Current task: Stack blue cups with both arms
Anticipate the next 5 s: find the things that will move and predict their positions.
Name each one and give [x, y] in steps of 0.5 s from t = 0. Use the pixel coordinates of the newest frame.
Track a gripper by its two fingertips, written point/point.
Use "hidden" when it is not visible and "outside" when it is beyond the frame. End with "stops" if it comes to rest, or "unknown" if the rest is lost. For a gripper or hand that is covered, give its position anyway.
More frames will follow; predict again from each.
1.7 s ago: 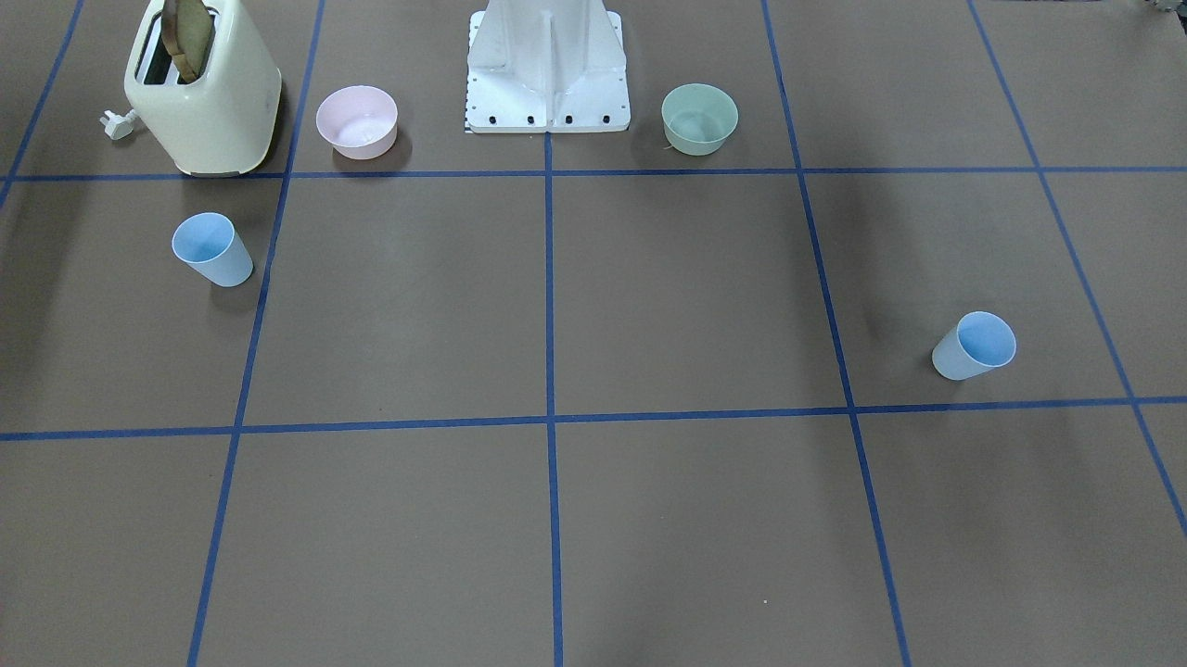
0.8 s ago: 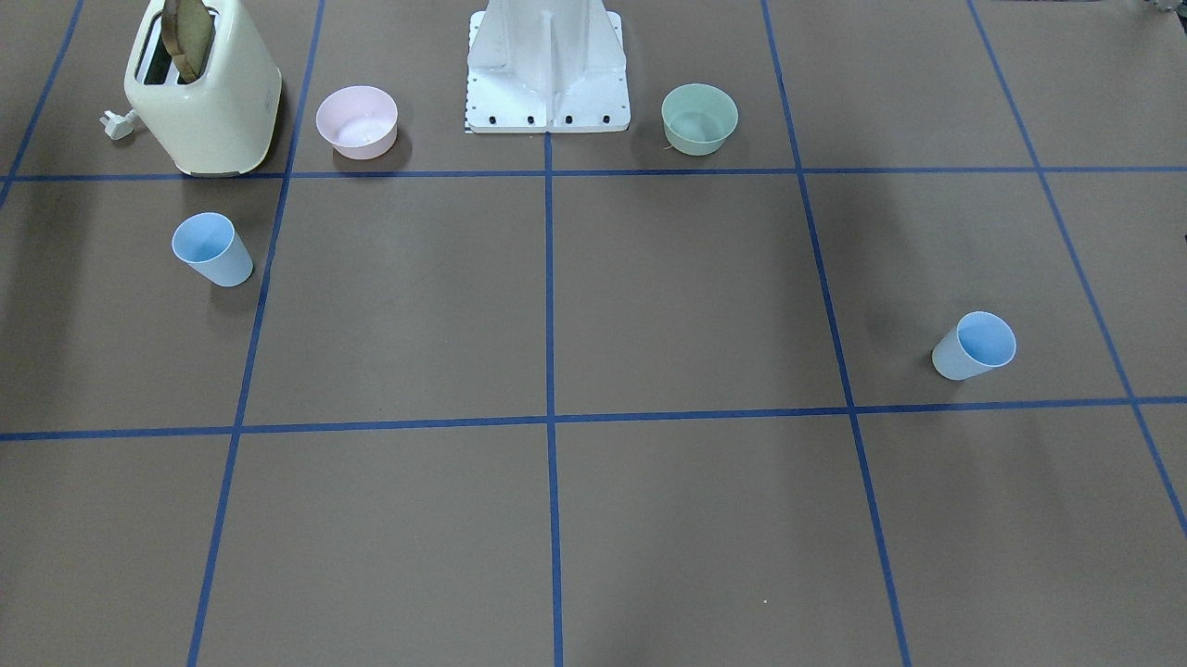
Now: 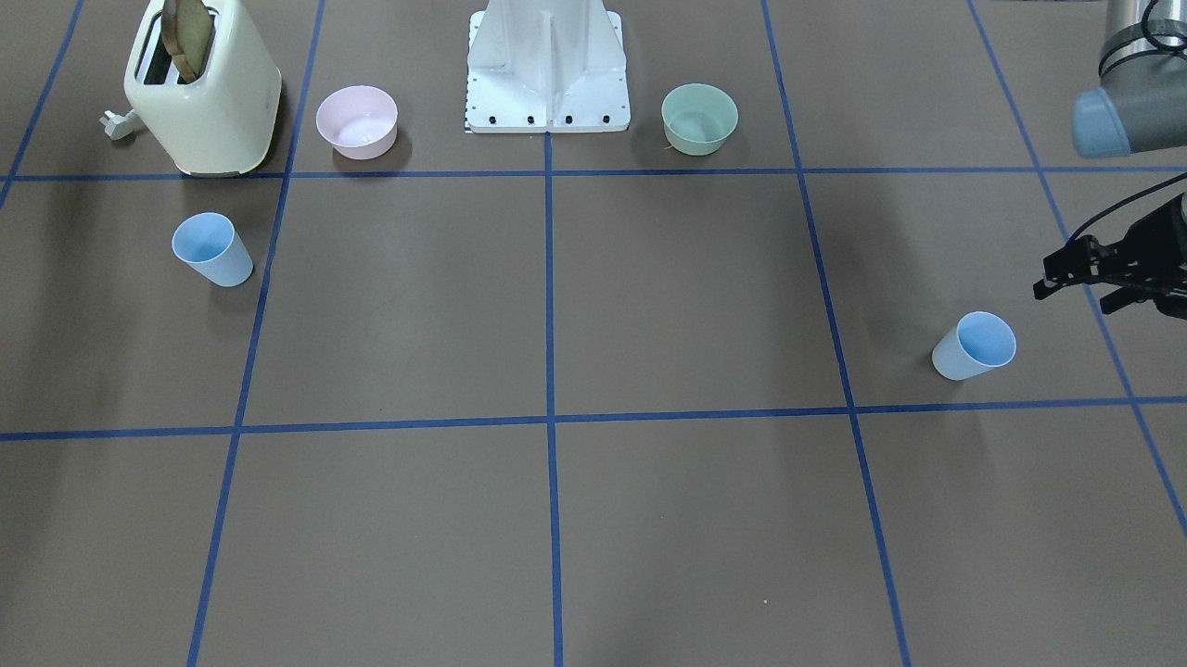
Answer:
light blue cup: [211, 250] [211, 250] [211, 250] [211, 250] [211, 250] [211, 250] [211, 250] [211, 250] [211, 250] [224, 259] [239, 270]
light blue cup: [974, 345] [974, 345] [974, 345] [972, 345] [968, 344] [923, 336] [873, 327] [757, 314] [699, 301] [663, 296] [632, 294]
robot's left gripper: [1100, 309]/[1038, 294] [1080, 326]/[1019, 313] [1054, 349]/[997, 337] [1022, 354]/[974, 343] [997, 351]/[984, 348] [975, 348]/[974, 348] [897, 327]/[896, 327] [780, 310]/[779, 311] [721, 296]/[719, 296] [698, 293]/[696, 293] [676, 289]/[674, 289]
robot's right gripper: outside [68, 238]/outside [122, 243]/[56, 257] [143, 241]/[78, 255] [170, 238]/[105, 251] [195, 240]/[131, 253] [208, 240]/[145, 253] [210, 241]/[152, 252] [201, 250]/[175, 254] [190, 253]/[188, 253] [188, 264]/[186, 264]

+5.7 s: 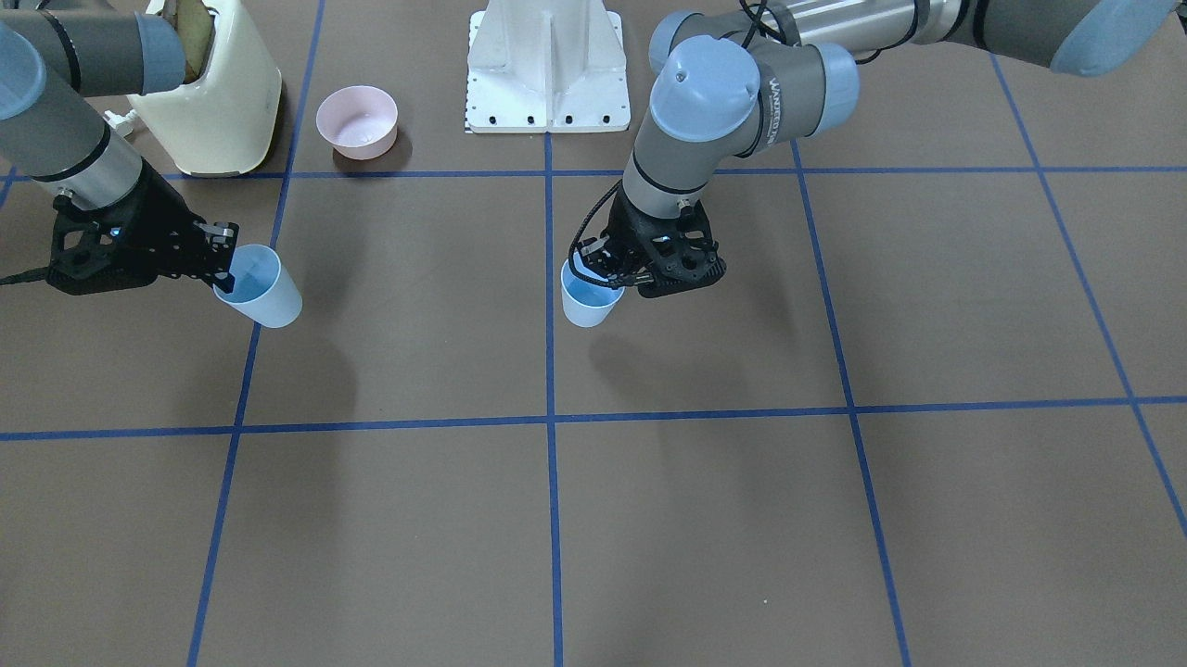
light blue cup: [260, 285] [303, 283] [338, 281] [357, 277] [394, 274] [431, 271] [468, 269] [504, 269] [538, 269] stops
light blue cup: [590, 291] [573, 303] [560, 311] [554, 311] stops
robot's left gripper: [616, 282]/[615, 282] [591, 296]/[589, 297] [588, 307]/[586, 307] [579, 307]/[577, 307] [581, 304]/[559, 307] [642, 305]/[577, 308] [746, 318]/[679, 314] [818, 328]/[752, 319] [831, 330]/[765, 320] stops
robot's right gripper: [230, 290]/[228, 290] [283, 289]/[281, 290] [308, 285]/[306, 285] [322, 282]/[320, 282] [333, 281]/[331, 281] [377, 277]/[374, 277] [448, 273]/[446, 274] [496, 270]/[494, 271] [510, 275]/[508, 275] [518, 279]/[516, 279] [517, 281]/[515, 281]

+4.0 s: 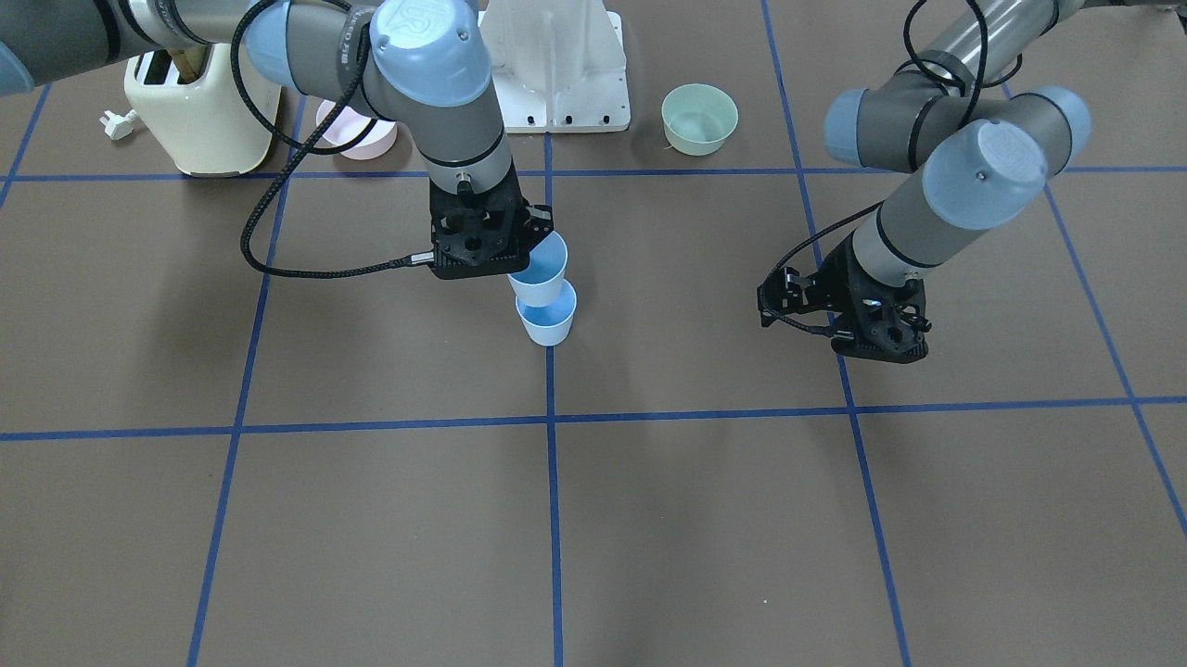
light blue cup: [538, 269] [540, 272] [542, 275] [543, 280] [543, 291] [543, 303] stops
robot's left gripper: [831, 330]/[765, 320] [831, 330]/[766, 320] [831, 330]/[765, 320] [830, 330]/[765, 320] [830, 330]/[765, 320] [830, 329]/[765, 319] [871, 337]/[804, 328] [967, 349]/[895, 336] [1092, 351]/[1012, 332] outside/[1108, 309] outside/[1126, 241]
robot's right gripper: [509, 274]/[507, 274] [518, 279]/[516, 279] [517, 280]/[515, 281] [514, 284]/[512, 285] [520, 285]/[507, 286] [536, 285]/[465, 293] [421, 338]/[339, 341] [243, 387]/[152, 394] [27, 399]/outside outside outside

